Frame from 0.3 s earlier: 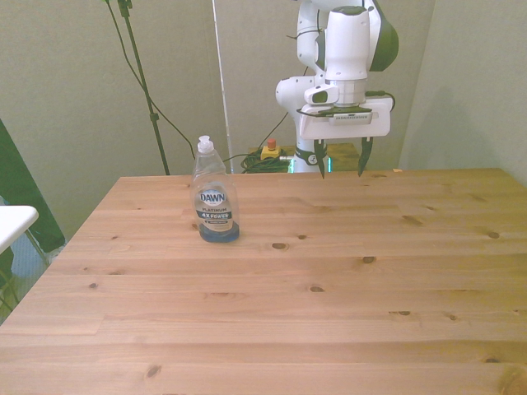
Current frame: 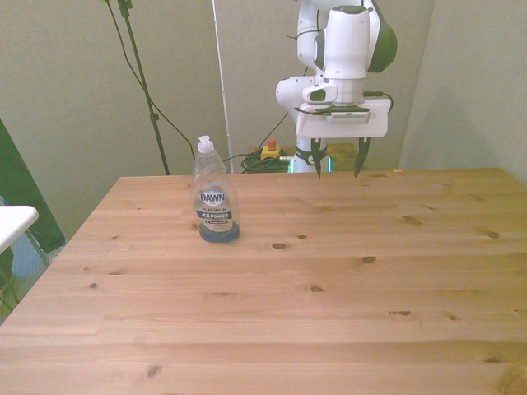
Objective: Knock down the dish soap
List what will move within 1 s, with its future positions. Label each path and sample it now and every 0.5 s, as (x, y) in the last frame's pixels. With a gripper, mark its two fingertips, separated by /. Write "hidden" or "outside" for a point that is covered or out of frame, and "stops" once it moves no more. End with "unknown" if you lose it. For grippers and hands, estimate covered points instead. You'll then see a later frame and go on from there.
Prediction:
robot gripper: (319, 178)/(356, 177) (270, 164)/(301, 167) (231, 162)/(246, 165)

